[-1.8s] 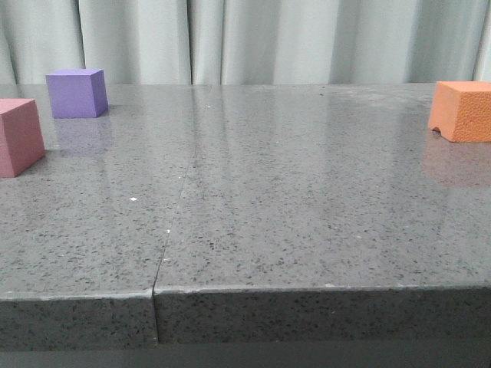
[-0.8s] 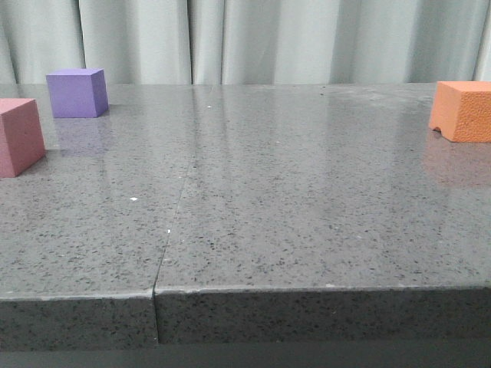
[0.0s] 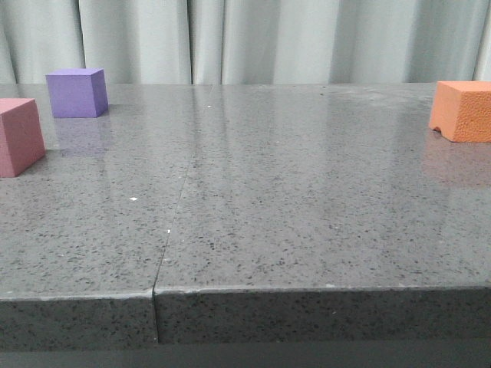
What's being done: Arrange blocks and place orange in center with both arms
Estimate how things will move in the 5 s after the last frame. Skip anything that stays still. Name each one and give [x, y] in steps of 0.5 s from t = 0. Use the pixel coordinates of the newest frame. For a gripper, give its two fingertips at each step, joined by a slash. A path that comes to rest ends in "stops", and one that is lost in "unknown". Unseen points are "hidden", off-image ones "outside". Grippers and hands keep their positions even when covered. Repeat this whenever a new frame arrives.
orange foam block: [467, 111] [467, 111] [467, 111] [467, 111] [467, 111] [467, 111] [440, 78] [352, 57] [295, 76] [278, 107] [273, 114]
robot's right gripper: outside outside [478, 33]/outside [462, 75]/outside [445, 110]/outside [450, 112]/outside [434, 81]/[478, 87] [322, 50]/[365, 59] [261, 85]/[303, 95] [257, 103]/[298, 113] [247, 97]/[302, 110]

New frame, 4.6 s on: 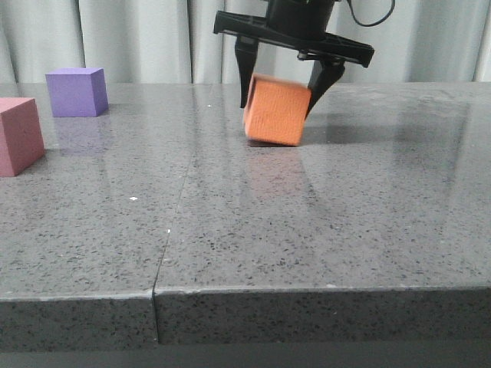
robot's right gripper: [253, 103]/[299, 113] [245, 88]/[299, 103] [243, 58]/[299, 75] outside outside outside outside outside stops

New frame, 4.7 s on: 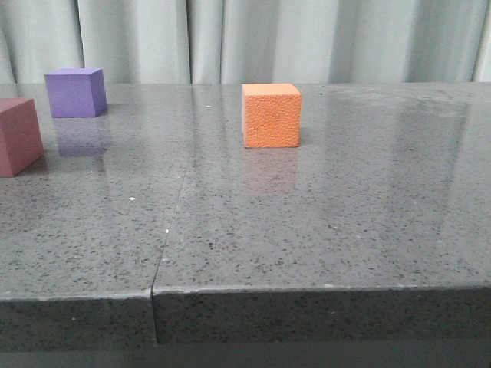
orange foam block: [272, 115] [272, 115] [272, 115] [272, 115] [272, 115] [272, 115] [255, 103] [174, 46] [98, 6] [40, 37] [34, 83]
robot's left gripper: outside outside outside [250, 5]/[263, 23] [263, 57]/[276, 77] [264, 76]/[274, 92] [250, 77]/[263, 88] [160, 7]/[190, 15] outside outside/[52, 5] outside/[41, 47]

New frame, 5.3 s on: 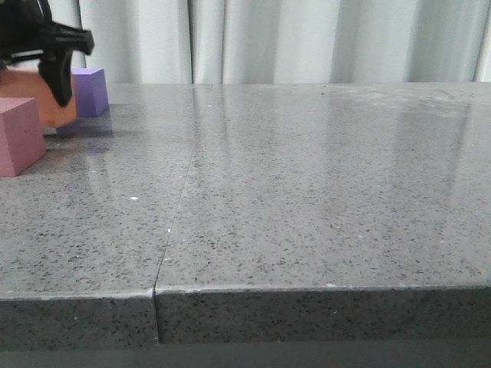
orange foam block: [35, 98] [43, 108] stops
robot's left gripper: [7, 62]/[51, 65] [15, 72]/[65, 74] outside/[53, 18] outside outside outside outside outside outside stops

